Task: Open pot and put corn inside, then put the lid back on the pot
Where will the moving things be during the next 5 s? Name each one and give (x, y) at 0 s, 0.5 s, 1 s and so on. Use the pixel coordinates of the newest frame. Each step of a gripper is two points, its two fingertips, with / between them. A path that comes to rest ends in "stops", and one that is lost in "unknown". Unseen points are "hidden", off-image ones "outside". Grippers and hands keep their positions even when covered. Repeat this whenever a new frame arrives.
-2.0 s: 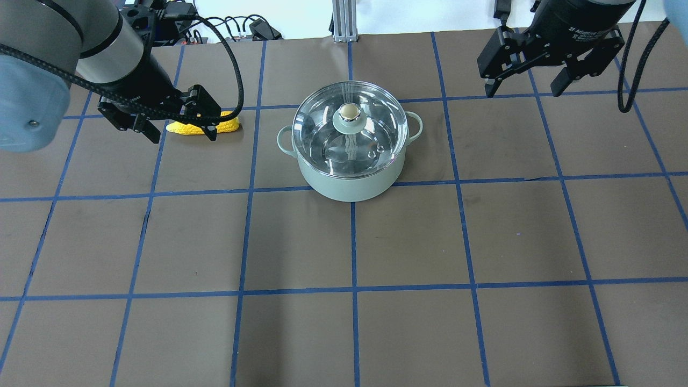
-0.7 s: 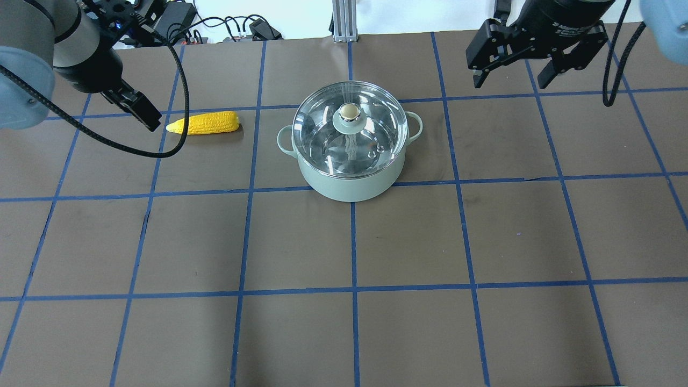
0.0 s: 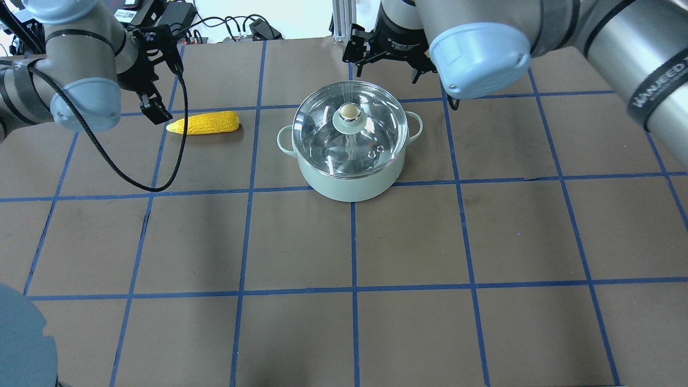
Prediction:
yellow corn cob: (204, 124) (204, 124) (204, 124) (204, 124) (204, 124) (194, 121) (180, 104) (213, 92) (277, 95) (318, 106) (344, 120)
glass pot lid with knob: (349, 129) (349, 129) (349, 129) (349, 129) (349, 128) (353, 124) (370, 118) (412, 113) (478, 100) (503, 95) (504, 96)
robot's left gripper: (154, 81)/(167, 117) (191, 94)/(197, 127) (195, 100)/(198, 133) (199, 105)/(202, 136) (203, 112)/(205, 141) (196, 120)/(197, 135) (169, 99)/(171, 115) (210, 83)/(214, 97) (278, 88)/(283, 104) (319, 105)/(324, 120) (340, 118)/(344, 133)
robot's right gripper: (362, 73)/(412, 80) (333, 93)/(377, 98) (331, 104)/(373, 107) (335, 109)/(371, 111) (343, 110)/(364, 111) (342, 100)/(364, 101) (358, 92)/(384, 92) (402, 82)/(431, 81) (482, 66)/(511, 63) (492, 67)/(521, 64) (492, 68)/(521, 65)

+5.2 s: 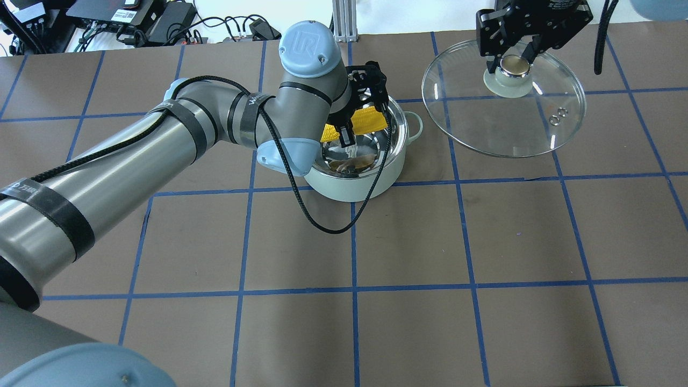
glass pot lid with knob: (504, 97) (504, 99) (502, 99) (472, 97) (417, 94) (389, 106) (366, 121) (346, 134) (351, 129) stops
robot's left gripper: (344, 122)/(348, 136) (343, 121)/(351, 144) (331, 101)/(345, 136) (256, 79)/(277, 113) (188, 79)/(226, 99) (164, 111)/(213, 113) (146, 129)/(199, 125) (148, 133)/(200, 128) stops
robot's right gripper: (492, 68)/(521, 66) (492, 70)/(521, 68) (492, 70)/(521, 68) (480, 68)/(509, 65) (412, 65)/(439, 64) (351, 90)/(375, 91) (333, 107)/(355, 107) (334, 116)/(356, 114) (343, 112)/(364, 111) stops

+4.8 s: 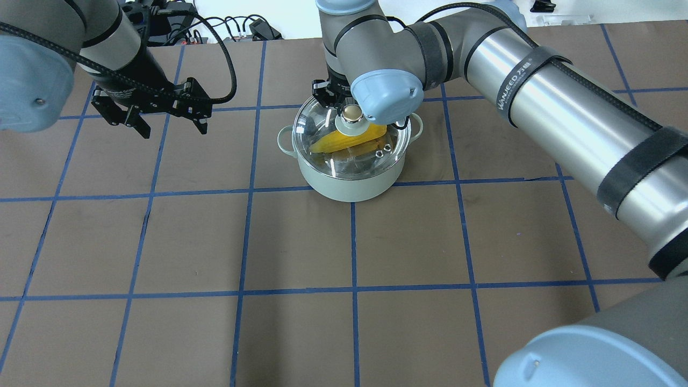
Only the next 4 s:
robot's right gripper: (343, 113)/(364, 112) (343, 114)/(364, 113) (341, 107)/(362, 106) (342, 112)/(363, 111) (341, 115)/(365, 113) (333, 111)/(375, 109) (365, 97)/(411, 93) (437, 106)/(491, 96) (477, 110)/(535, 101)

